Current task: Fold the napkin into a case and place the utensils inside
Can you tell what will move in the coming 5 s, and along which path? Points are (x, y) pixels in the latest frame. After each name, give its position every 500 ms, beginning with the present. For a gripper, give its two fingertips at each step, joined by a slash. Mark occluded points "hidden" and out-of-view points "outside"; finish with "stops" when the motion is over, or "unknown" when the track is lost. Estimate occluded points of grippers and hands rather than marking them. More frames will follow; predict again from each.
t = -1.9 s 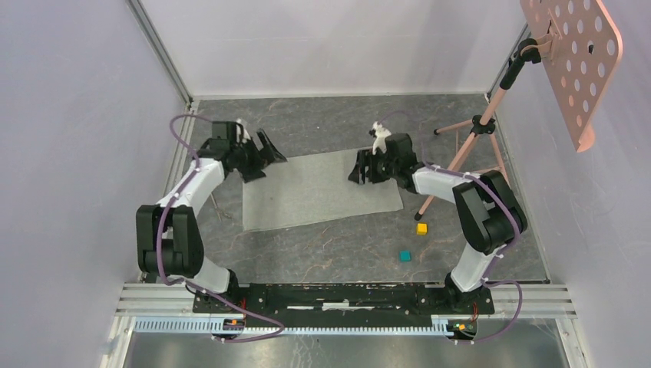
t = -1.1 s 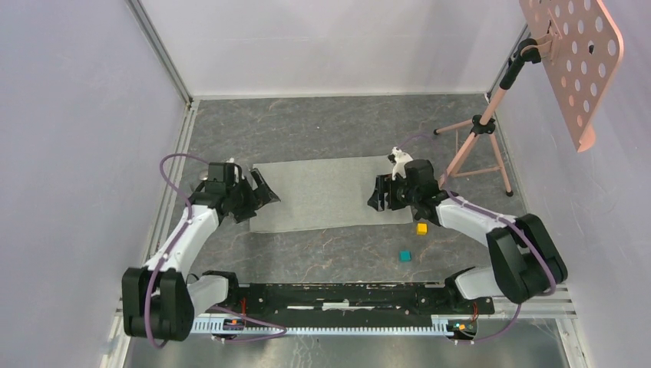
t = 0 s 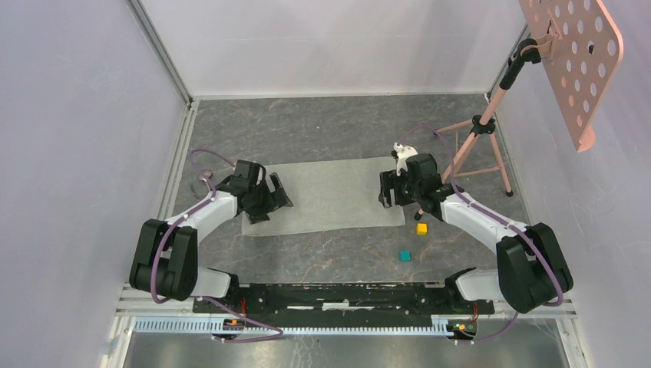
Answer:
robot's left gripper: (269, 217)/(291, 205) (267, 191)/(290, 181) (270, 178)/(294, 175) (270, 181)/(294, 179) (270, 181)/(293, 180) (269, 182)/(293, 180) (252, 179)/(279, 176) (247, 178)/(275, 175) stops
robot's right gripper: (380, 198)/(399, 192) (381, 196)/(400, 191) (384, 188)/(398, 184) (386, 194)/(399, 191) (392, 192)/(392, 192) (411, 174)/(411, 174) (353, 186)/(353, 186) (313, 198)/(313, 198) (298, 202)/(298, 202) (290, 204)/(290, 204) (287, 205)/(287, 205)

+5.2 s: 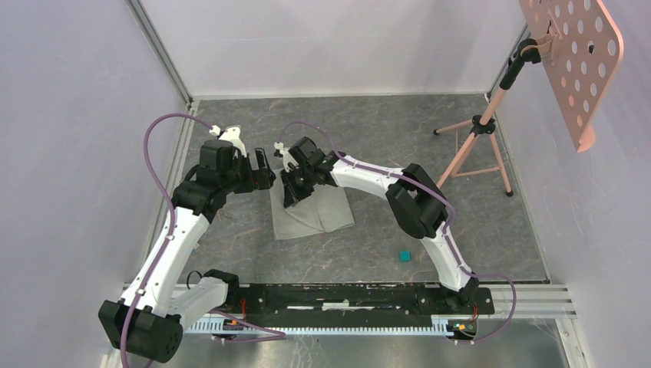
grey cloth napkin: (310, 201) (310, 201) (310, 201) (309, 200) (308, 199) (315, 194) (325, 187) (322, 190) (323, 194) (327, 194) (330, 194)
robot's left gripper: (245, 179)/(273, 175) (242, 175)/(270, 171) (273, 188)/(298, 186) (292, 186)/(307, 186) (259, 179)/(269, 178) (267, 169)/(288, 164) (281, 183)/(302, 177) (279, 193)/(294, 188) (281, 196)/(293, 190) (279, 204)/(298, 195) (282, 223)/(298, 217)
robot's right gripper: (285, 205)/(285, 205) (288, 207)/(301, 203) (322, 203)/(328, 201) (327, 212)/(332, 210) (333, 216)/(337, 214) (355, 184)/(360, 181) (334, 180)/(349, 170) (316, 185)/(332, 173) (333, 201)/(349, 188) (352, 222)/(369, 208) (359, 217)/(374, 215)

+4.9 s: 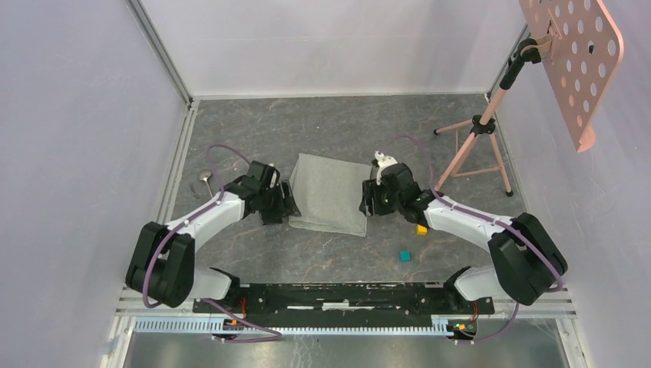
robot's right gripper: (359, 209)/(374, 205) (353, 224)/(367, 226) (355, 227)/(368, 231) (361, 230)/(363, 231) (362, 231)/(362, 231) (359, 231)/(370, 235) (358, 232)/(366, 235) (360, 235)/(360, 235) stops

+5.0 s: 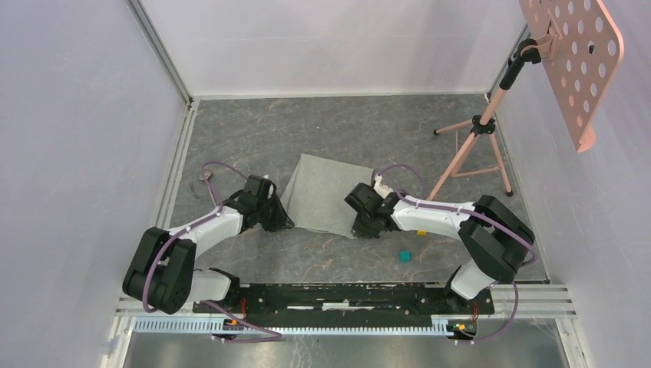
robot's left gripper: (292, 225)/(293, 224) (299, 186)/(299, 186) (287, 196)/(287, 196) (286, 203)/(286, 203) (283, 203)/(283, 203) (281, 209)/(282, 208) (276, 204)/(282, 200) (283, 208)/(283, 208) stops
robot's right gripper: (357, 234)/(357, 234) (354, 224)/(354, 224) (348, 221)/(348, 221) (347, 223)/(347, 223) (345, 225)/(345, 225) (345, 226)/(345, 226) (344, 226)/(344, 226) (337, 222)/(347, 225) (311, 162)/(327, 153) (299, 156)/(303, 153) (314, 151)/(317, 149)

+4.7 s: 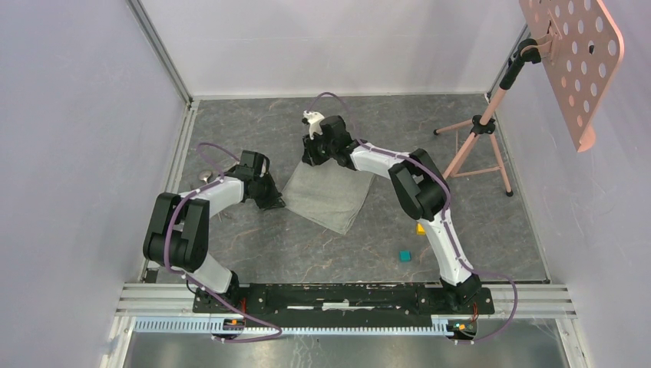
robot's left gripper: (283, 204)/(283, 204) (283, 203)/(283, 203) (290, 193)/(293, 191) (288, 196)/(290, 195) (285, 195)/(288, 193) (284, 201)/(287, 198) (285, 197)/(290, 194) (295, 212)/(299, 209) (298, 217)/(305, 213) (296, 229)/(301, 226) (298, 226)/(304, 222)
robot's right gripper: (304, 159)/(307, 157) (313, 144)/(319, 142) (313, 160)/(323, 155) (320, 212)/(327, 209) (317, 213)/(323, 210) (339, 225)/(346, 220) (328, 216)/(335, 211) (350, 223)/(359, 217) (334, 216)/(342, 209) (320, 224)/(325, 221) (322, 219)/(329, 214)

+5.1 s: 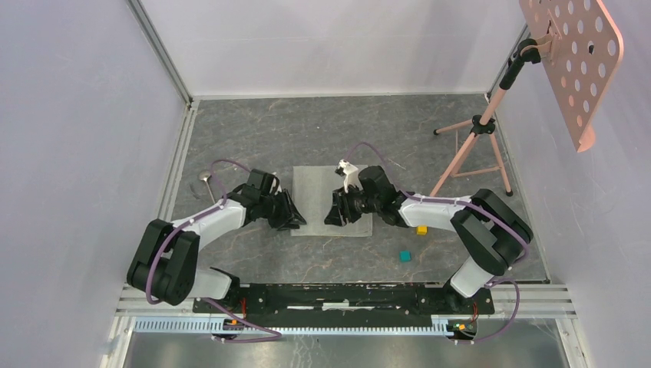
robot's right gripper: (326, 221)/(333, 216) (347, 230)/(355, 224) (357, 224)/(365, 219) (364, 228)/(370, 226) (362, 230)/(369, 228) (362, 229)/(369, 227) (363, 230)/(371, 227) (361, 229)/(366, 227) (354, 227)/(361, 225) (352, 227)/(360, 225) (356, 232)/(364, 231)

